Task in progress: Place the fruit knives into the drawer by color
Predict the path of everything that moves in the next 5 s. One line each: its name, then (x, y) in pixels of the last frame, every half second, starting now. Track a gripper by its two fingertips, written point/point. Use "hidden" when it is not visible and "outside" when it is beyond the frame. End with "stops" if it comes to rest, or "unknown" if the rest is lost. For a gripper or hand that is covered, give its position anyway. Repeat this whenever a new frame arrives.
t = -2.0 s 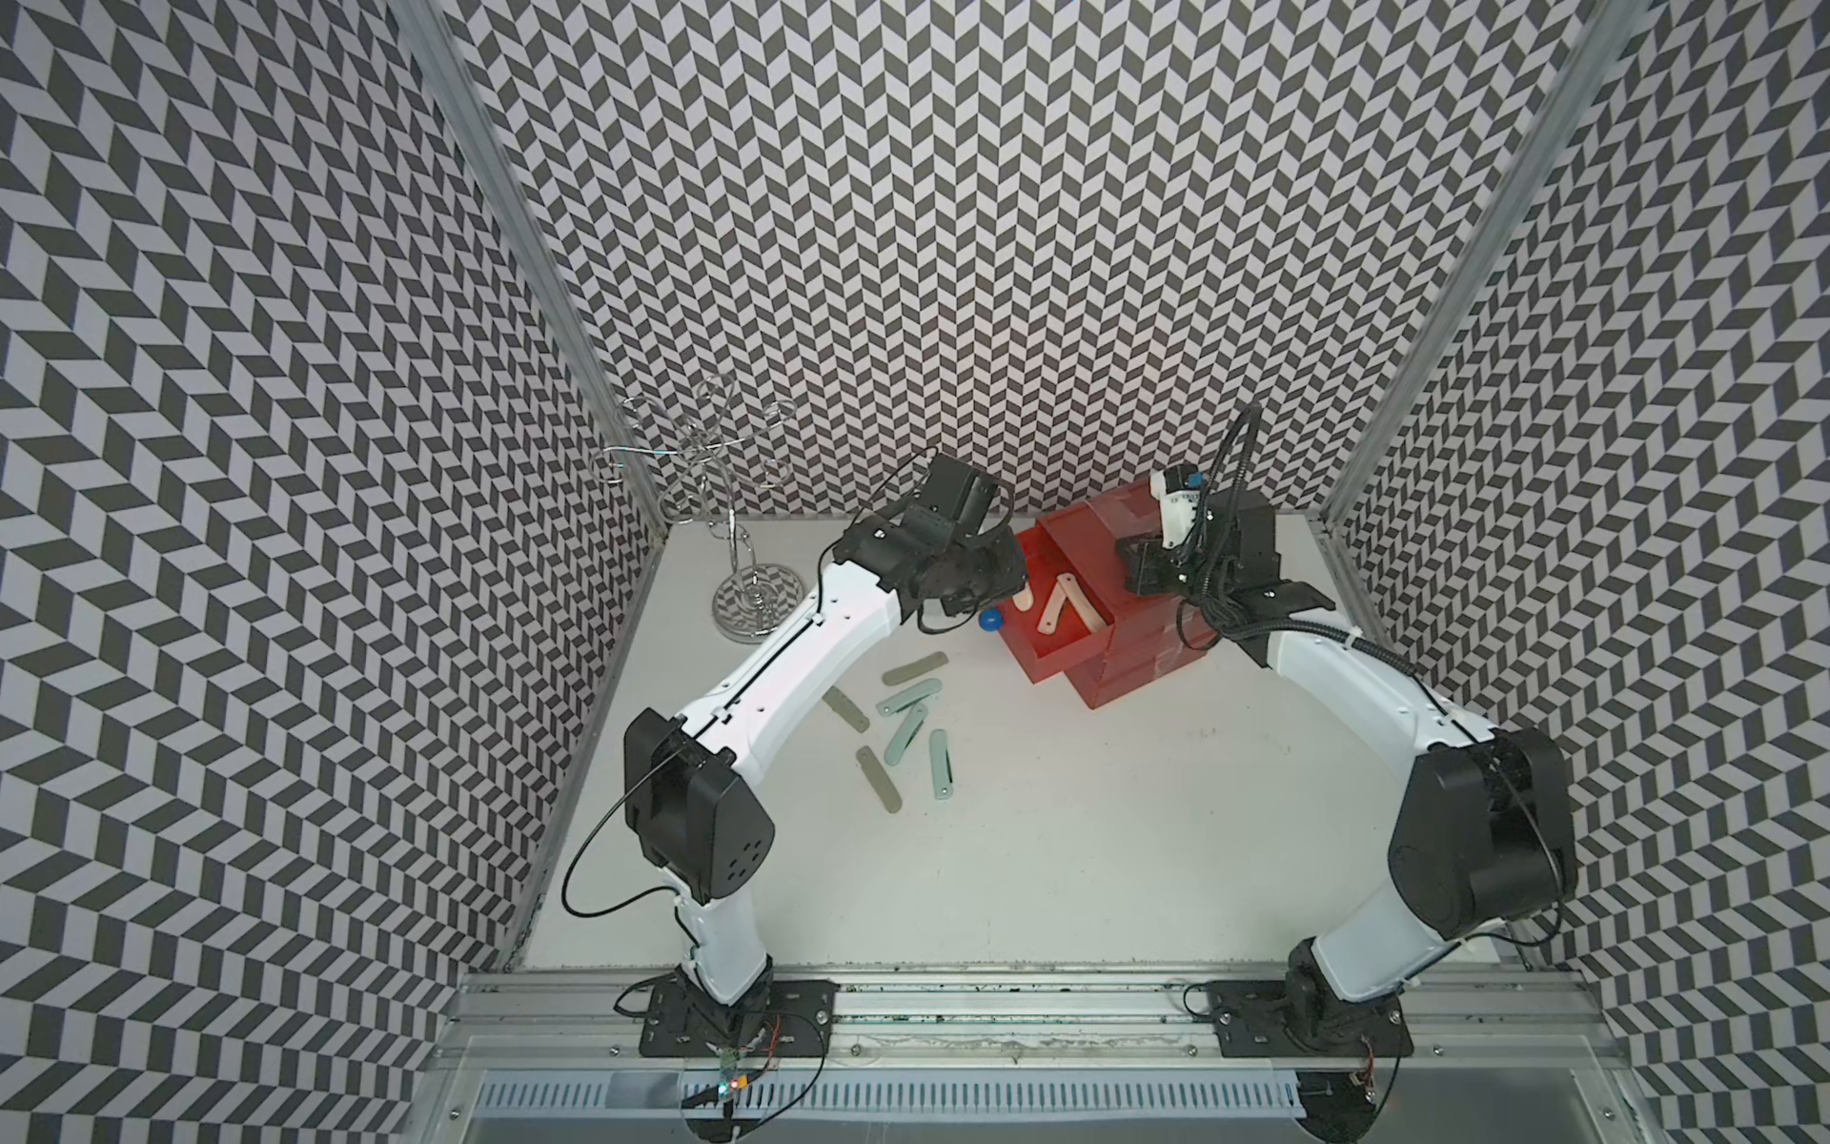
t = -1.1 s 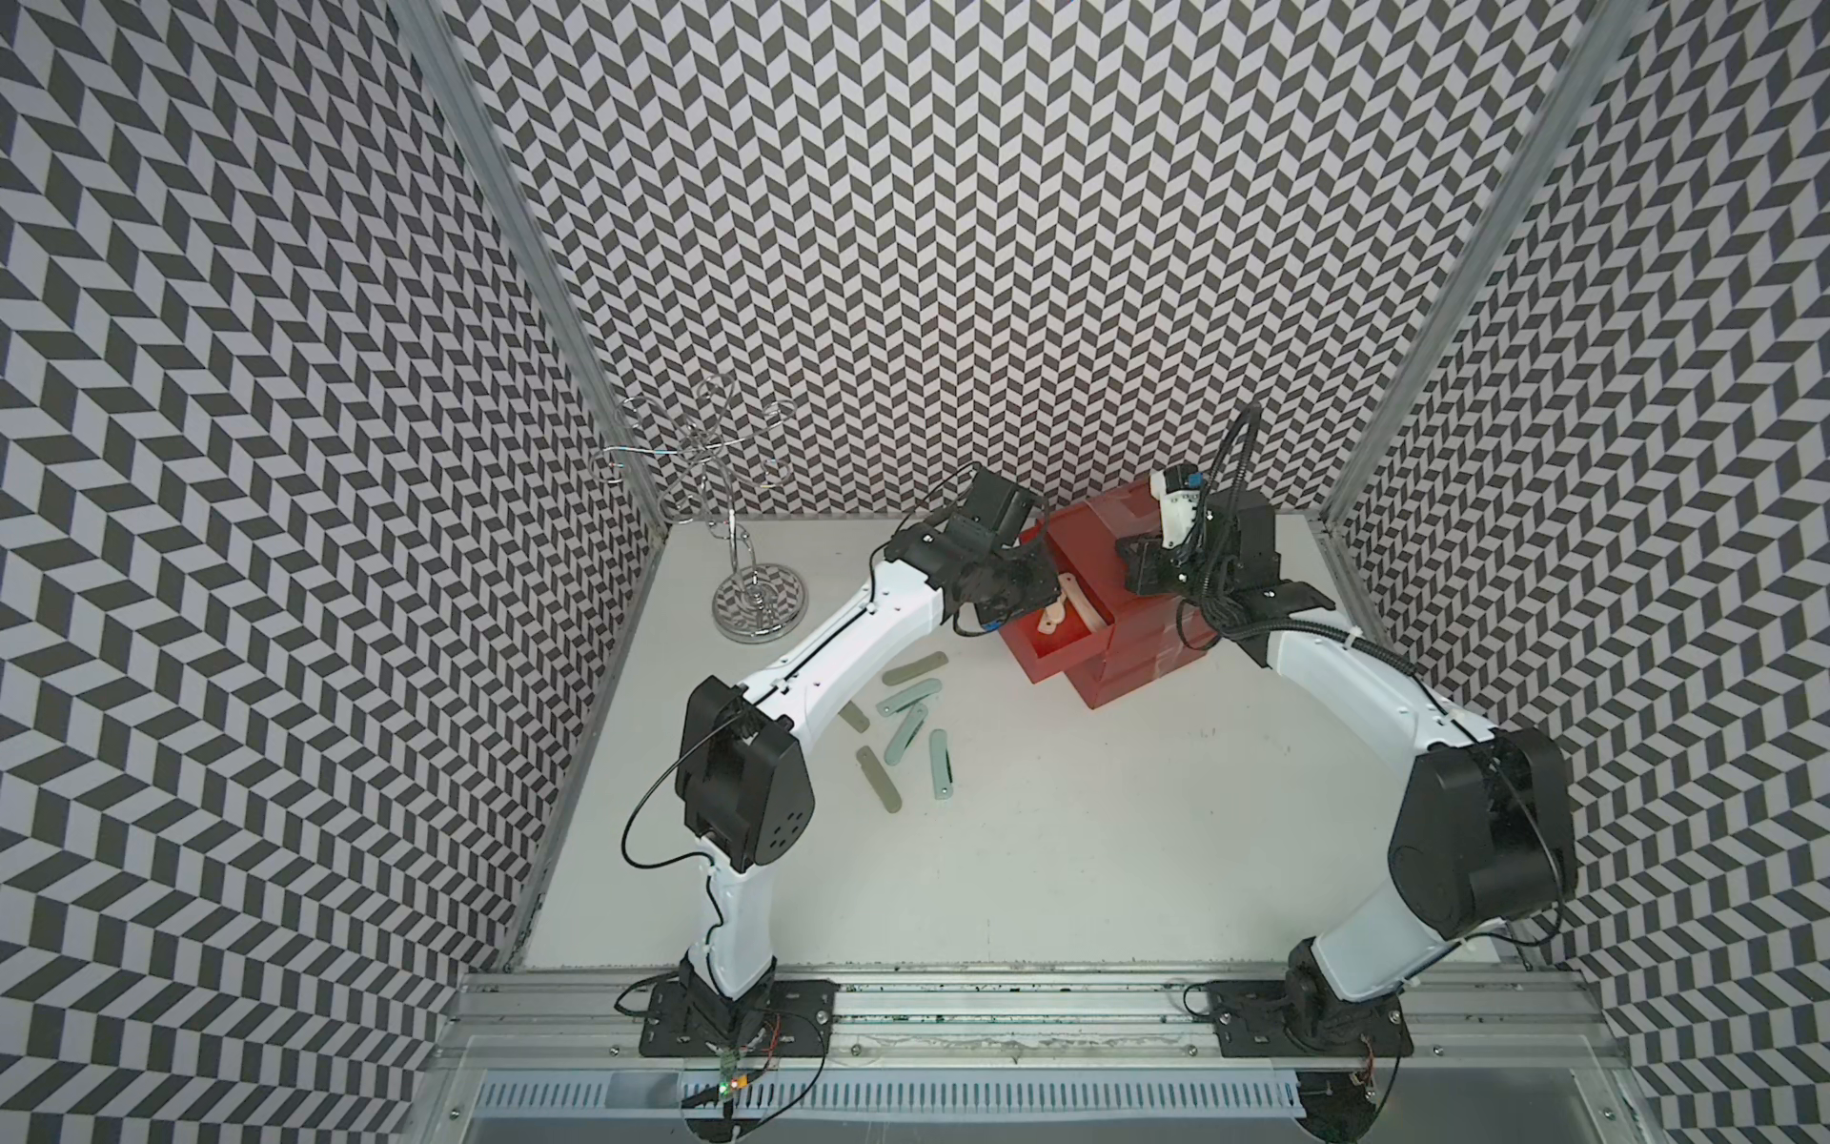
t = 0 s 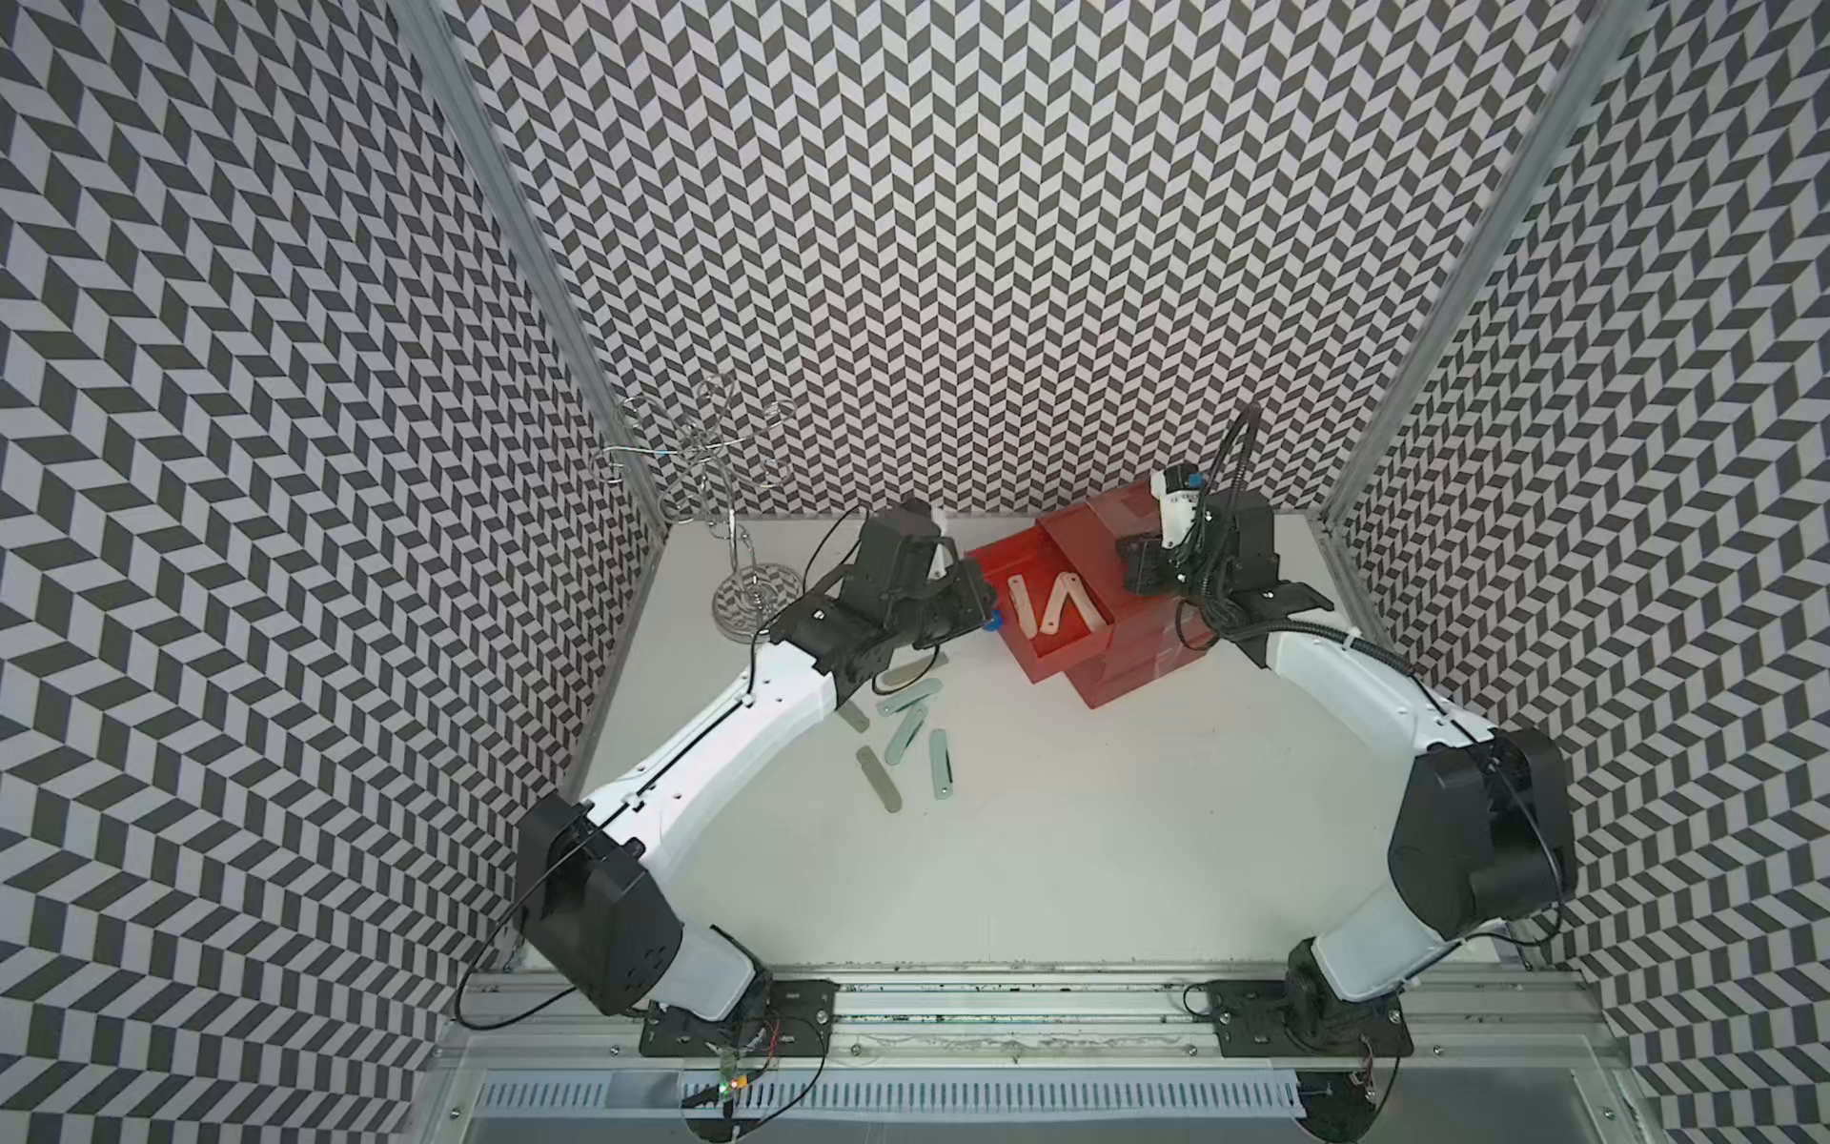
red drawer with blue knob: (1044, 601) (1044, 601) (1047, 599) (1065, 589) (1092, 577) (1103, 570) stops
left gripper: (984, 612)/(989, 601) (980, 626)/(985, 618) (993, 625)/(996, 616) (1017, 620)/(1020, 608) (1051, 616)/(1054, 605) (1064, 617)/(1066, 606) (1064, 621)/(1065, 610) (1048, 632)/(1051, 618) (1039, 637)/(1043, 619) (1051, 630)/(1052, 611) (1059, 626)/(1059, 606)

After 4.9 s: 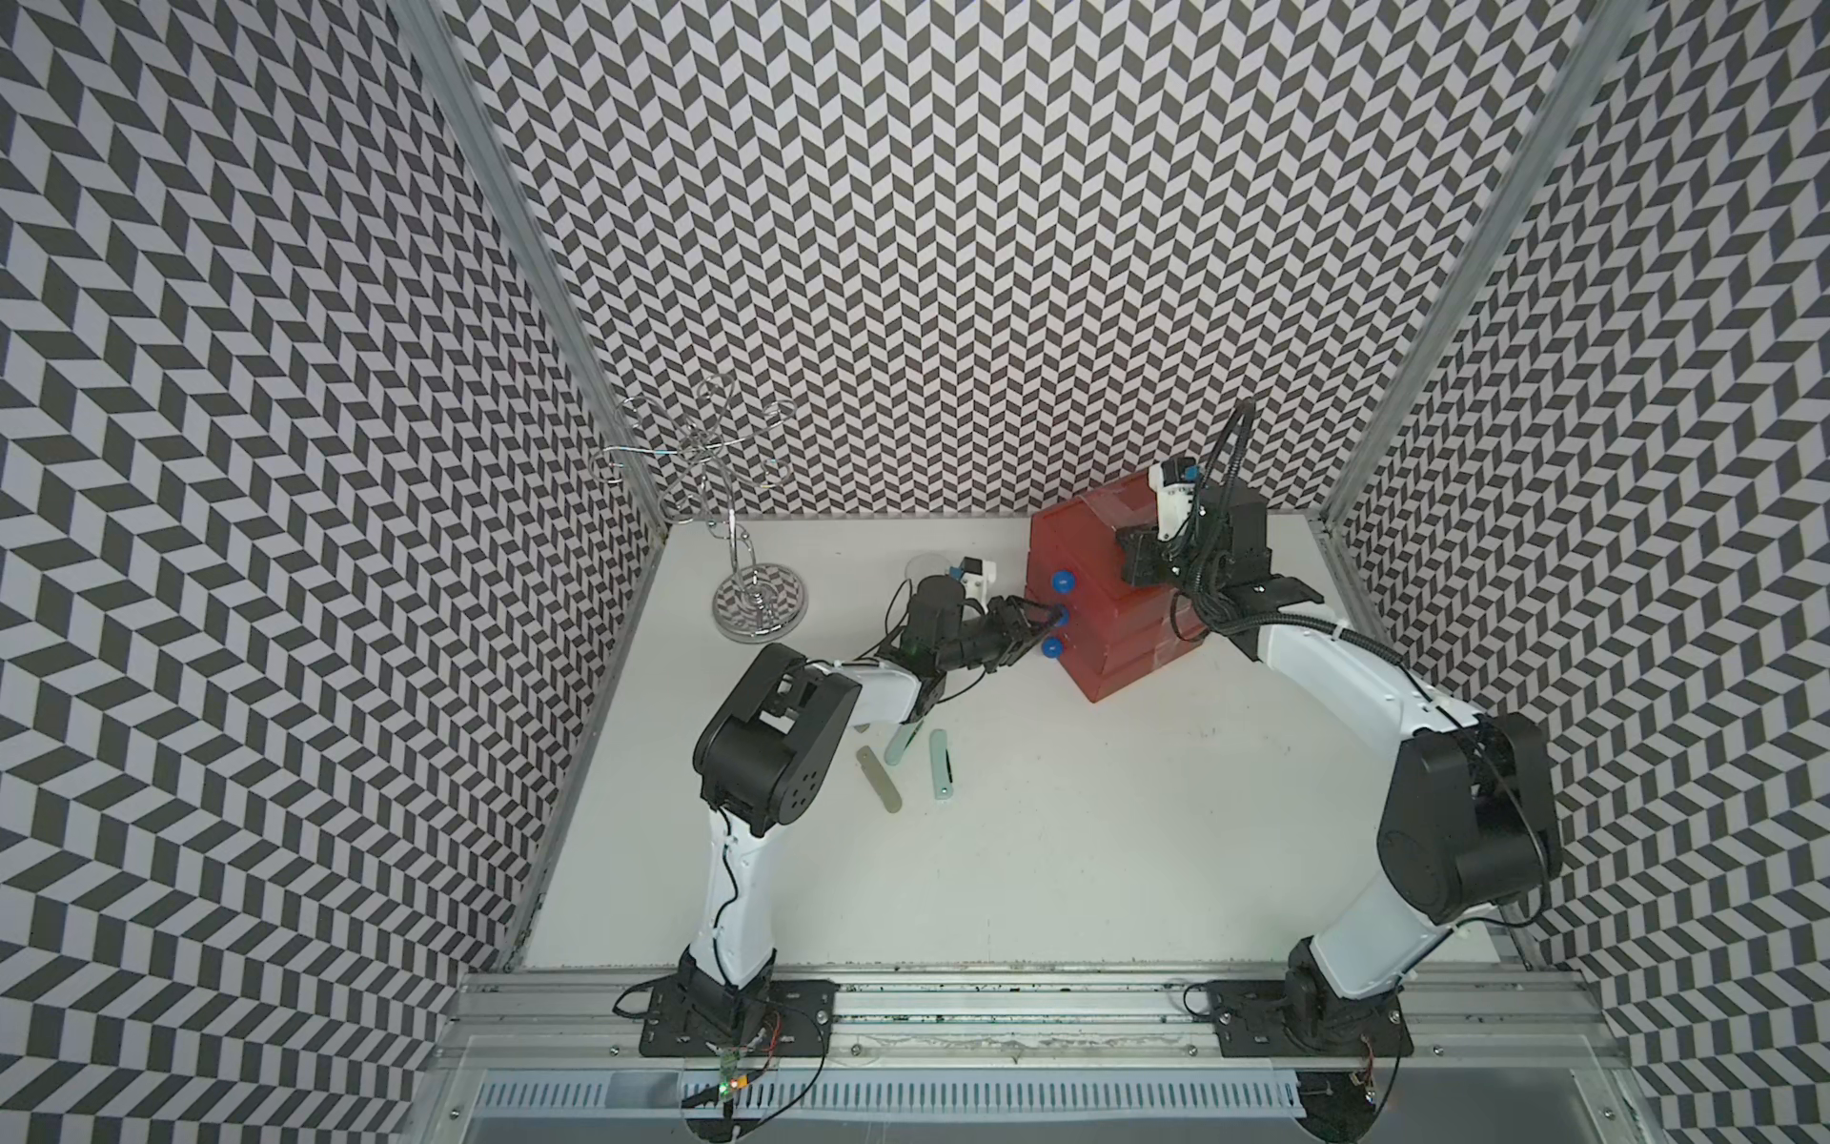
red drawer with blue knob: (1101, 601) (1101, 601) (1101, 601) (1097, 602) (1075, 612) (1052, 624) stops
left gripper: (1058, 626)/(1058, 606) (1061, 623)/(1061, 606) (1064, 621)/(1061, 606) (1057, 625)/(1054, 611) (1035, 635)/(1032, 621) (1012, 647)/(1009, 632) (1006, 650)/(1004, 631) (981, 658)/(984, 633) (924, 686)/(931, 668) (899, 664)/(921, 656) (924, 668)/(953, 661)

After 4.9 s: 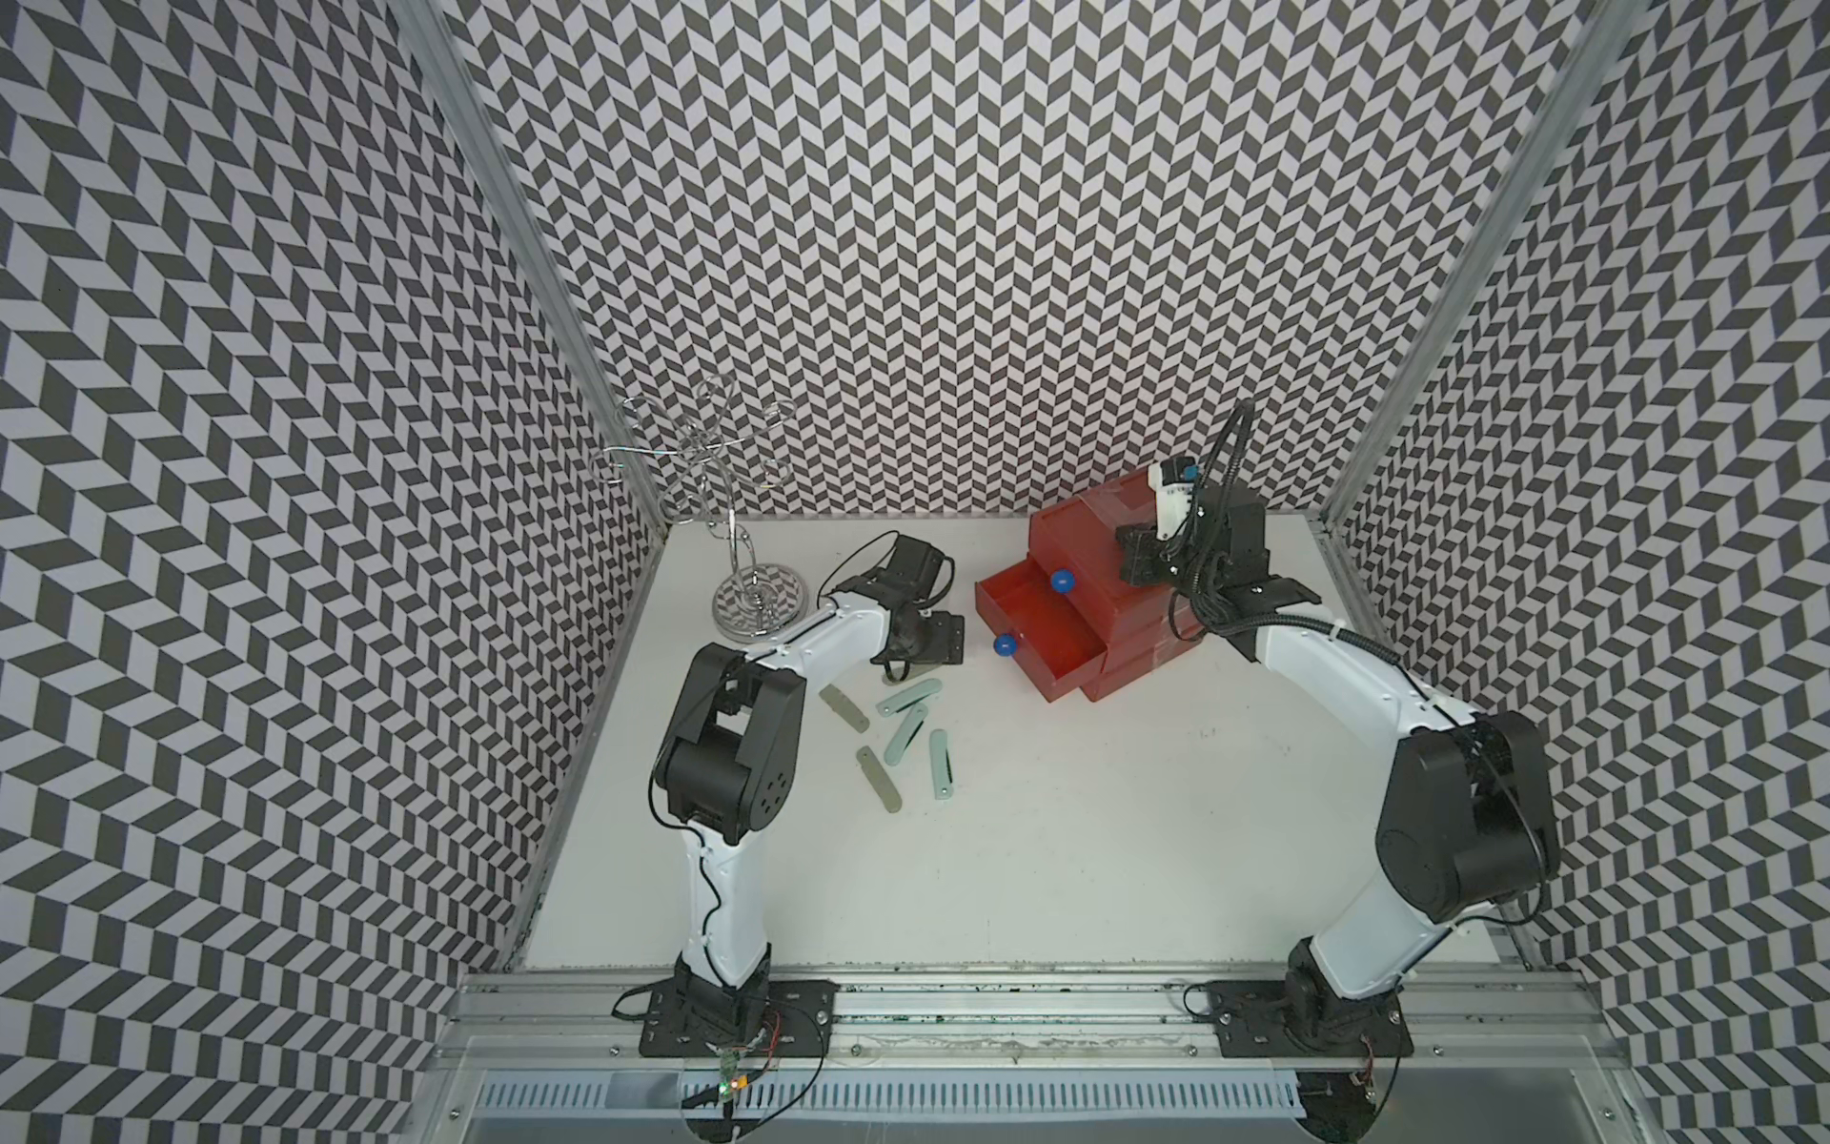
left gripper: (926, 666)/(955, 661) (912, 675)/(944, 661) (911, 678)/(941, 663) (910, 680)/(938, 666) (904, 684)/(929, 669) (887, 679)/(915, 669) (884, 681)/(909, 672) stops

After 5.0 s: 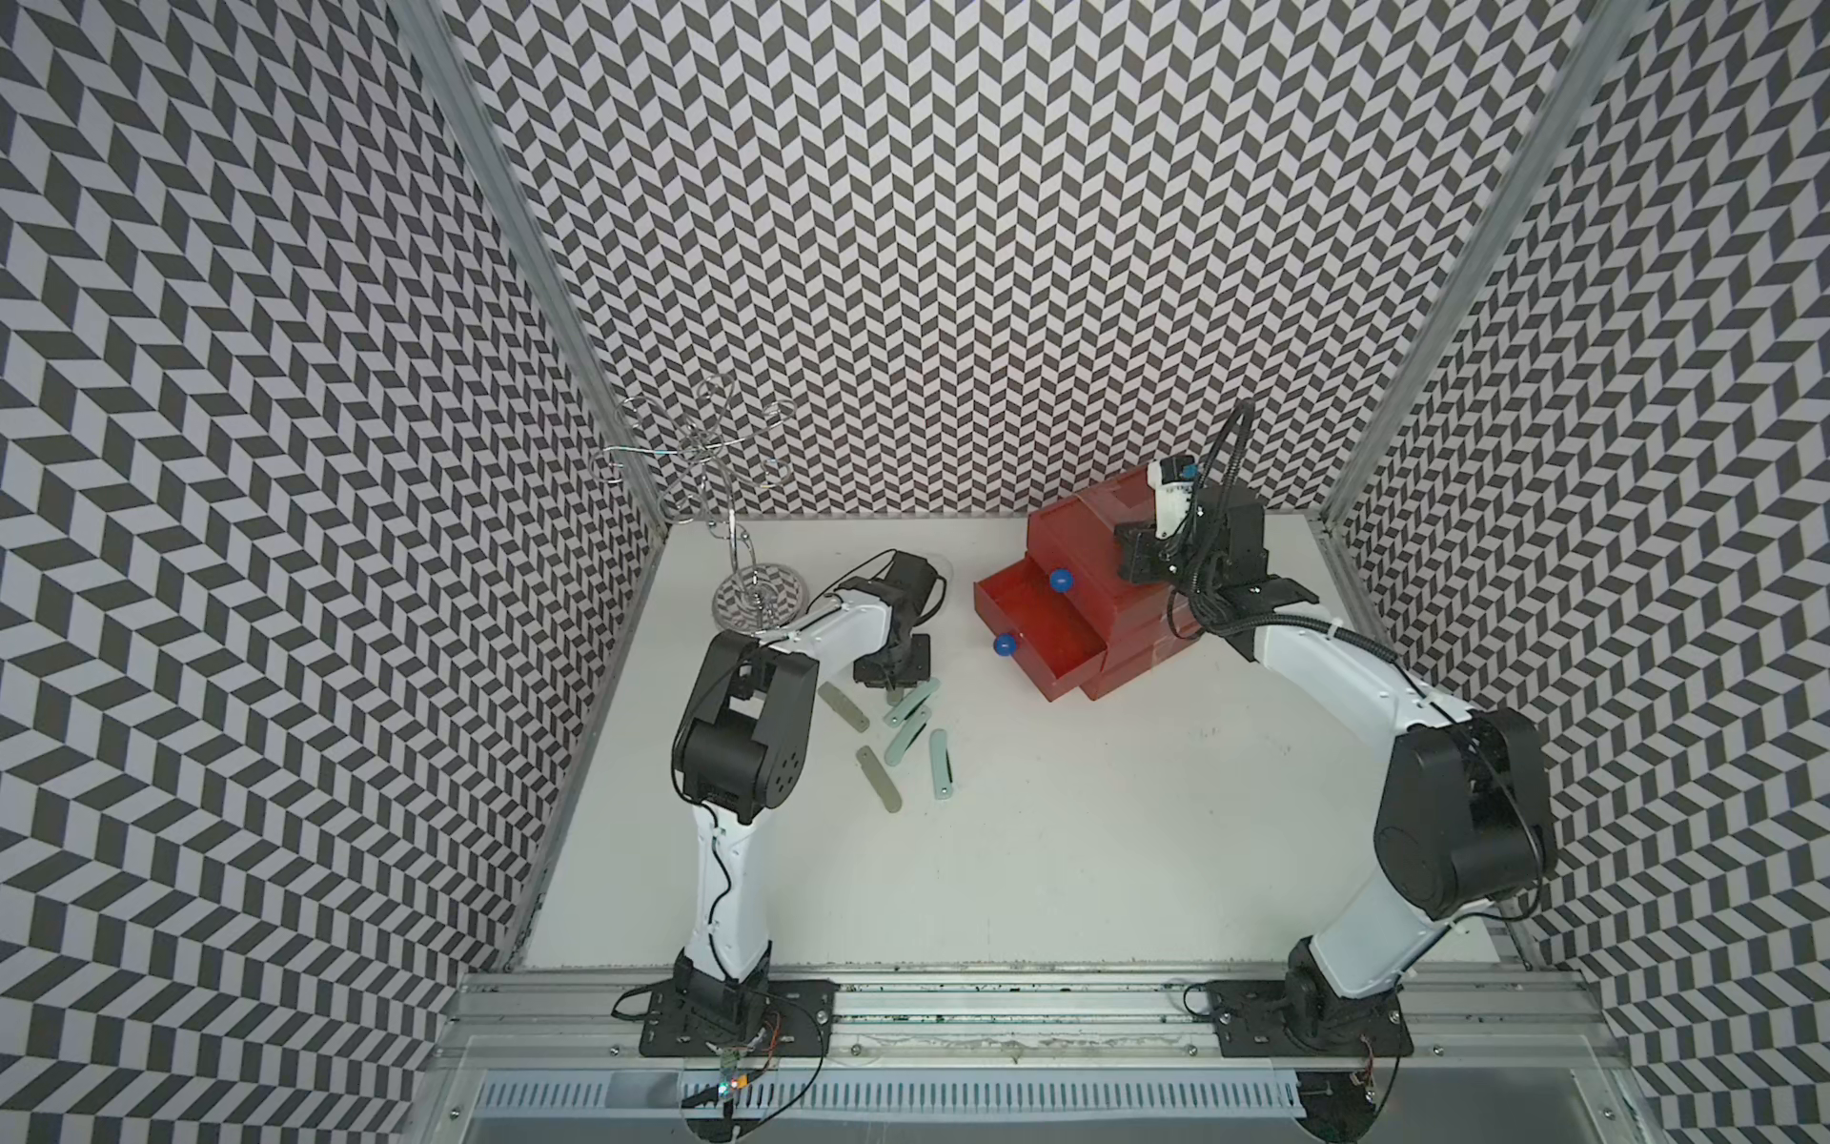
olive green fruit knife: (898, 678) (895, 684) (928, 651) (973, 626) (1011, 618) (1041, 612) (1041, 613) (1041, 615) (1058, 632) stops
left gripper: (889, 689)/(909, 684) (886, 689)/(906, 686) (919, 657)/(937, 652) (967, 632)/(981, 623) (1005, 626)/(1017, 615) (1035, 621)/(1047, 609) (1035, 622)/(1048, 610) (1035, 623)/(1049, 612) (1029, 623)/(1044, 604) (990, 623)/(1003, 601) (923, 656)/(938, 635)

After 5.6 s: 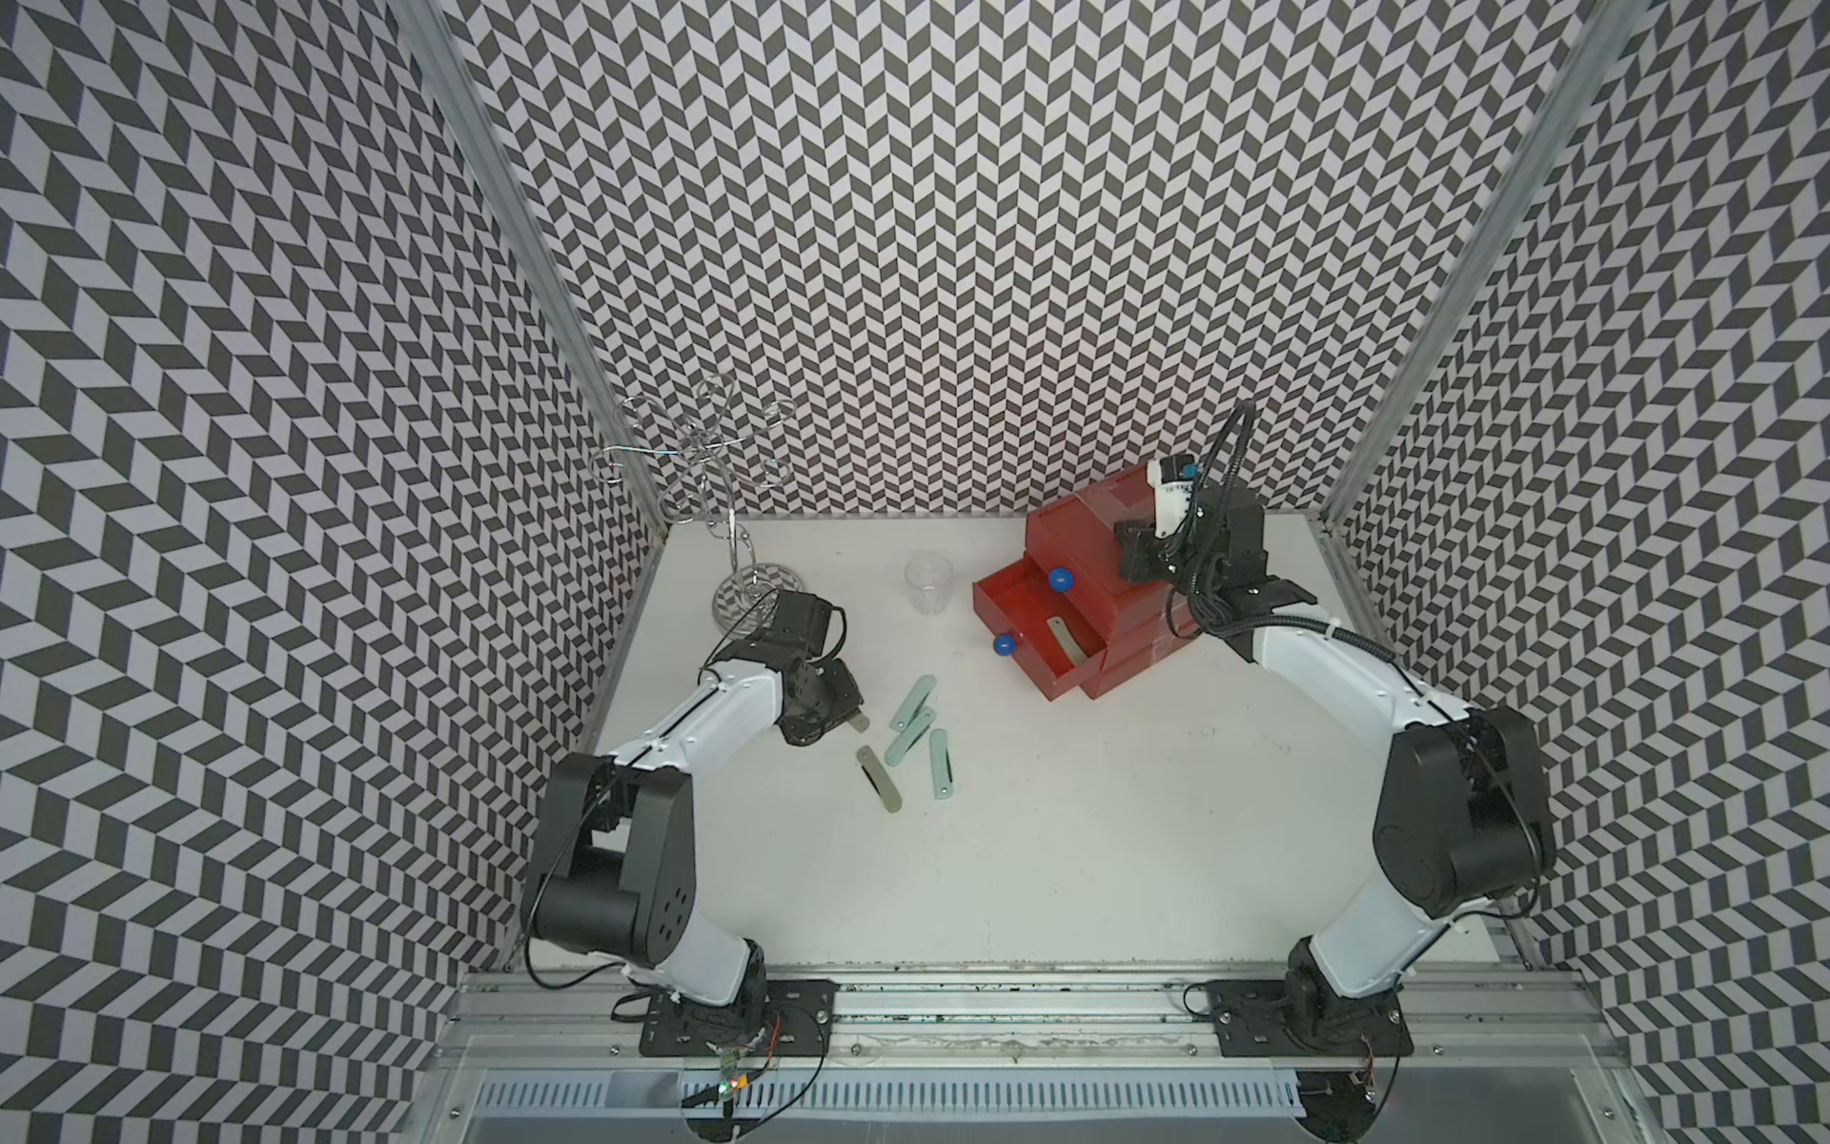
olive green fruit knife: (843, 706) (843, 706) (843, 706) (842, 707) (838, 709) (840, 709) (841, 712) (857, 726) (870, 726) (872, 700) (939, 649)
left gripper: (835, 721)/(858, 704) (832, 722)/(861, 703) (832, 716)/(860, 700) (829, 710)/(854, 696) (826, 715)/(852, 704) (829, 715)/(852, 706) (832, 715)/(852, 709) (846, 722)/(866, 716) (856, 716)/(876, 710) (862, 701)/(882, 695) (931, 651)/(947, 642)

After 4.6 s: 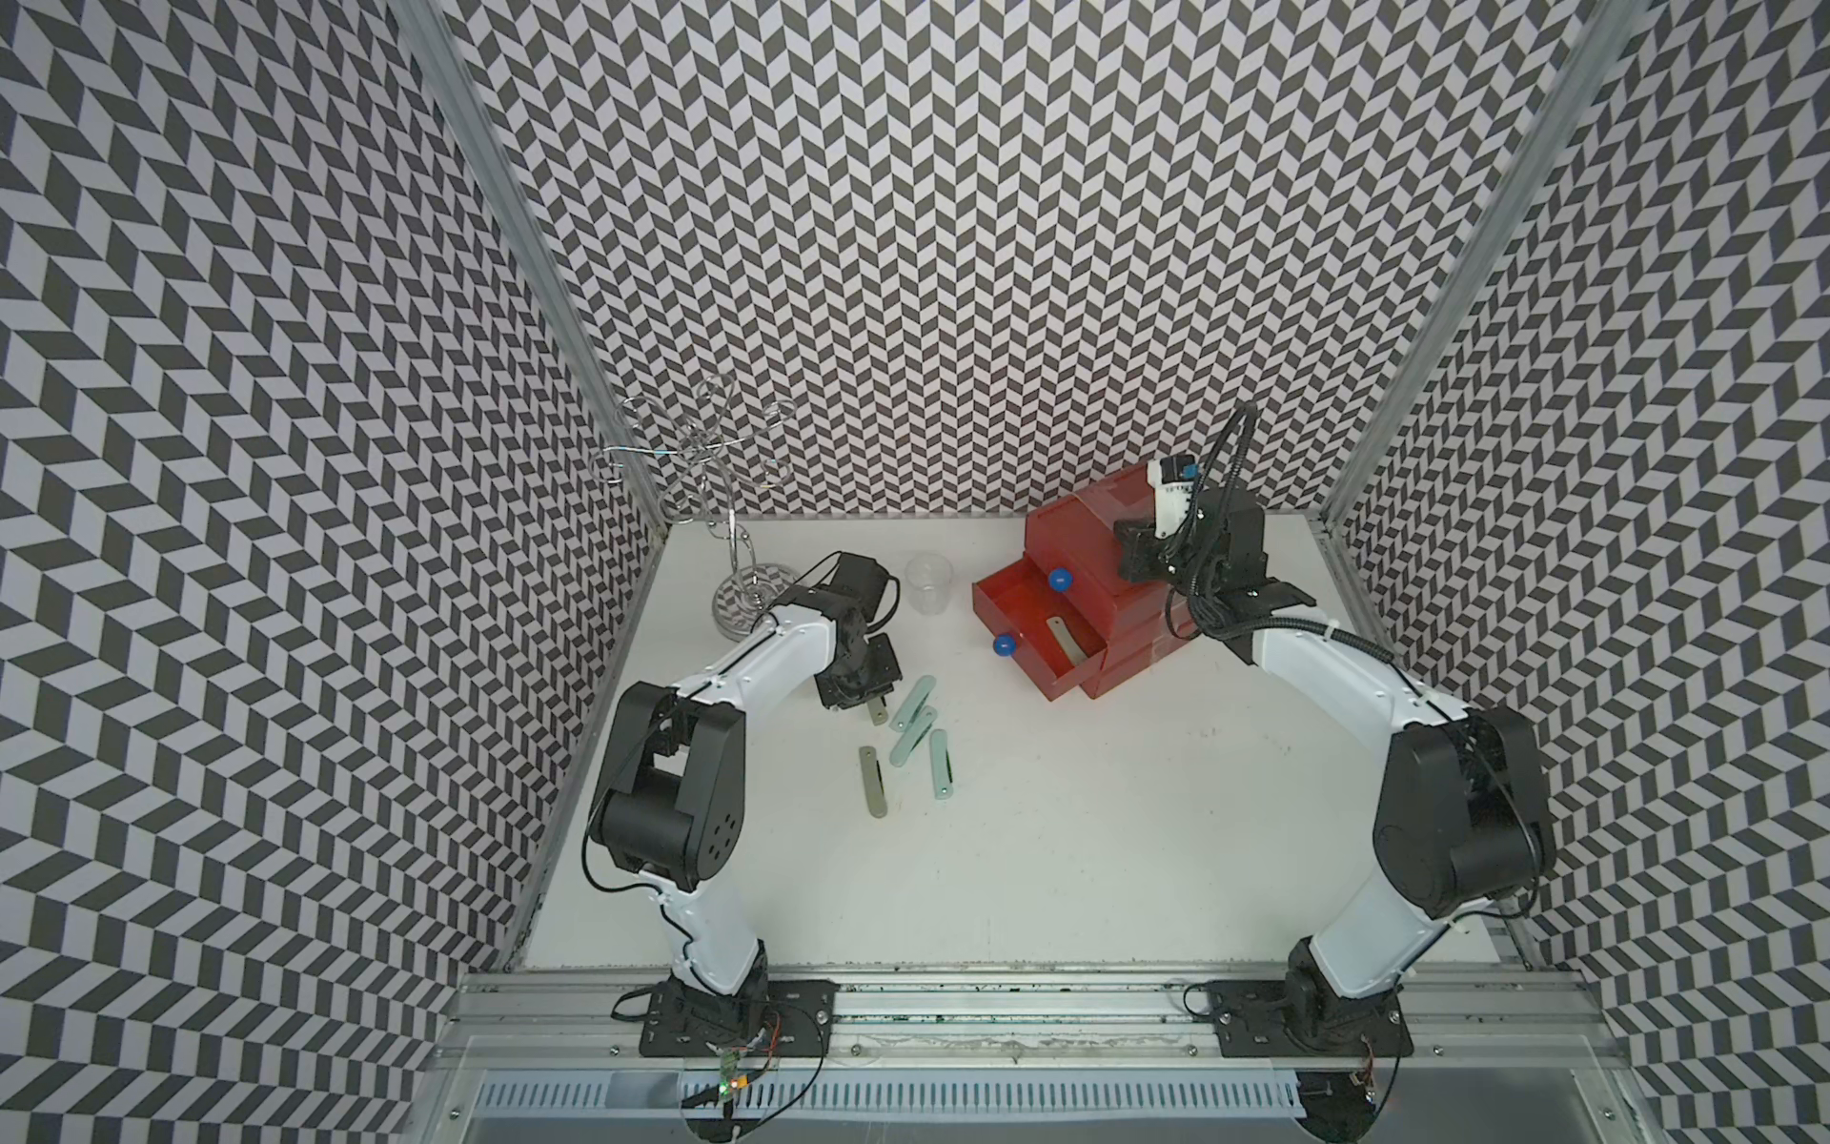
olive green fruit knife: (872, 695) (954, 639) (1013, 611) (1035, 610) (1043, 611) (1047, 612) (1044, 618) stops
left gripper: (864, 698)/(884, 692) (947, 641)/(962, 631) (1006, 611)/(1018, 599) (1027, 610)/(1038, 598) (1035, 611)/(1046, 600) (1038, 612)/(1049, 601) (1036, 613)/(1049, 599) (1033, 615)/(1049, 595) (968, 665)/(991, 648) (896, 750)/(928, 738) (886, 764)/(921, 752)

